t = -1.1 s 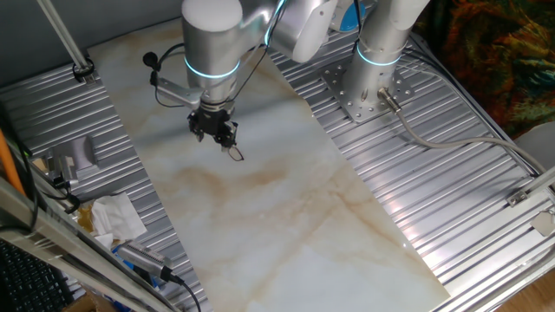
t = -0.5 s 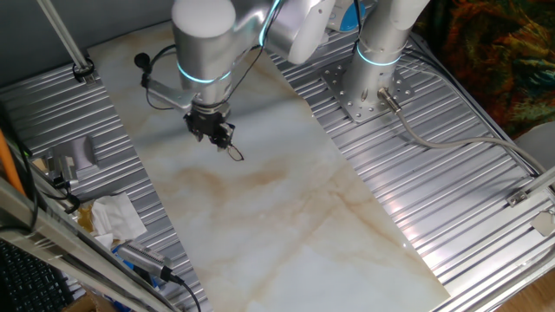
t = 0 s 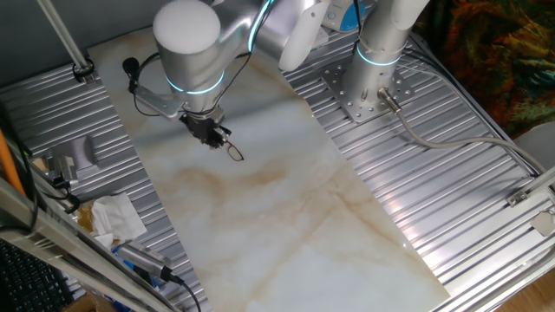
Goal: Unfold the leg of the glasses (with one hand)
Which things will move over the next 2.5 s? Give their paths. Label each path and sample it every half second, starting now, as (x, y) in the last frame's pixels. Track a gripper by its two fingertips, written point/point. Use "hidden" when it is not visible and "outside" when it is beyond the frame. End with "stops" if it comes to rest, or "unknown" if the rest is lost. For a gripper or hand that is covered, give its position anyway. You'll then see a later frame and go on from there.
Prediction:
gripper: (212, 146)/(204, 141) (217, 133)/(205, 125) (222, 119)/(210, 110) (229, 107)/(224, 102) (238, 98)/(234, 93) (246, 96)/(242, 92)

